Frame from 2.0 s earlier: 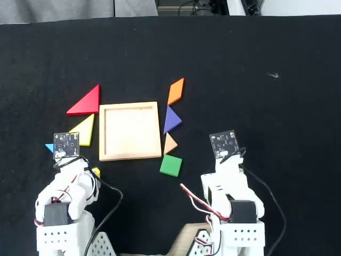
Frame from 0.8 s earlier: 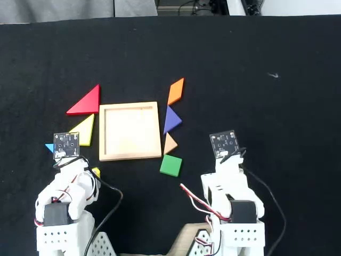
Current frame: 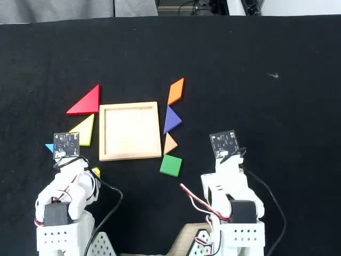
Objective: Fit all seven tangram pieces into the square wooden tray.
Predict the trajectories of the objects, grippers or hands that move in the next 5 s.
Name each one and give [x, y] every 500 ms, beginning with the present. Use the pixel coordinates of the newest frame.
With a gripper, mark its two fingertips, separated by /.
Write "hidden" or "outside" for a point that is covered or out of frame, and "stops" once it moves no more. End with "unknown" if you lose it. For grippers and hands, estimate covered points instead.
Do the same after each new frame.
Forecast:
left gripper: [78, 172]/[86, 170] [75, 158]/[90, 157] [71, 138]/[89, 137] [69, 126]/[85, 123] [73, 120]/[89, 119] [73, 125]/[90, 120] [74, 129]/[91, 121] [75, 131]/[92, 122] [75, 131]/[92, 122] [75, 131]/[95, 120] [75, 131]/[103, 117]
right gripper: [216, 173]/[222, 172] [213, 145]/[218, 144] [214, 112]/[219, 112] [205, 109]/[212, 107] [200, 97]/[207, 95] [195, 95]/[202, 93] [190, 93]/[197, 91] [189, 92]/[197, 91] stops

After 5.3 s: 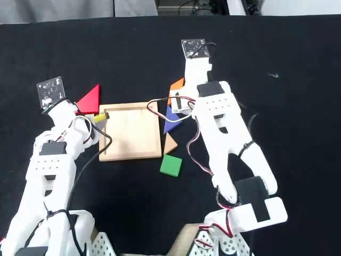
left gripper: [75, 131]/[108, 115] [75, 131]/[90, 123] [69, 133]/[78, 128] [68, 134]/[86, 122] [68, 134]/[95, 116] [68, 135]/[97, 115] [68, 135]/[98, 114] [72, 137]/[104, 116] [74, 138]/[107, 117] stops
right gripper: [187, 93]/[194, 92] [187, 93]/[194, 92] [187, 93]/[194, 92] [187, 93]/[194, 92] [187, 93]/[194, 92] [179, 95]/[187, 94] [171, 98]/[180, 96] [172, 100]/[183, 98] [173, 103]/[186, 101] [169, 111]/[184, 108] [165, 120]/[180, 116]

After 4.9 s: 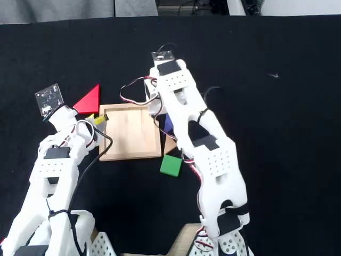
purple triangle: [172, 120] [172, 120] [173, 122] [173, 122] [170, 118] [164, 113] [155, 117] [148, 117] [146, 114] stops
right gripper: [165, 119]/[180, 115] [165, 121]/[181, 117] [168, 120]/[180, 117] [168, 120]/[179, 117] [166, 116]/[176, 113] [159, 112]/[169, 107] [150, 116]/[160, 110] [142, 118]/[152, 111] [141, 118]/[152, 111] [143, 114]/[154, 107] [161, 93]/[174, 87]

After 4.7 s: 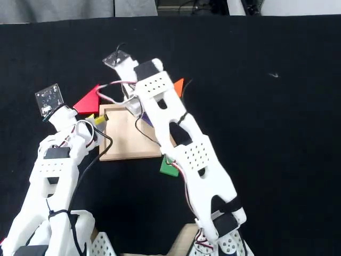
orange parallelogram: [176, 91] [176, 91] [176, 91] [176, 91] [176, 91] [177, 92] [185, 94] hidden hidden hidden hidden
right gripper: [143, 110]/[155, 103] [173, 82]/[187, 77] [177, 90]/[191, 85] [173, 92]/[187, 87] [170, 95]/[184, 90] [172, 96]/[183, 92] [180, 97]/[191, 93] [182, 99]/[192, 95] [182, 100]/[192, 95] [183, 103]/[192, 98] [179, 107]/[190, 101]

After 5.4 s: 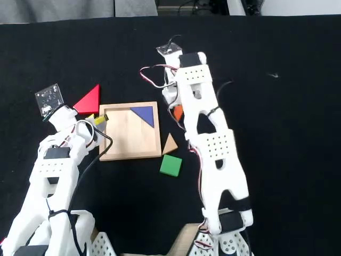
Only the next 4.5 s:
orange parallelogram: [181, 109] [183, 116] [182, 118] [182, 119] [181, 119] [184, 119] [191, 116] [192, 114] [193, 114] [190, 109]
right gripper: [175, 109]/[187, 105] [176, 116]/[190, 111] [175, 119]/[190, 113] [174, 120]/[189, 113] [172, 117]/[188, 110] [175, 122]/[190, 115] [182, 116]/[197, 110] [184, 114]/[199, 109] [186, 115]/[198, 110] [185, 108]/[196, 104]

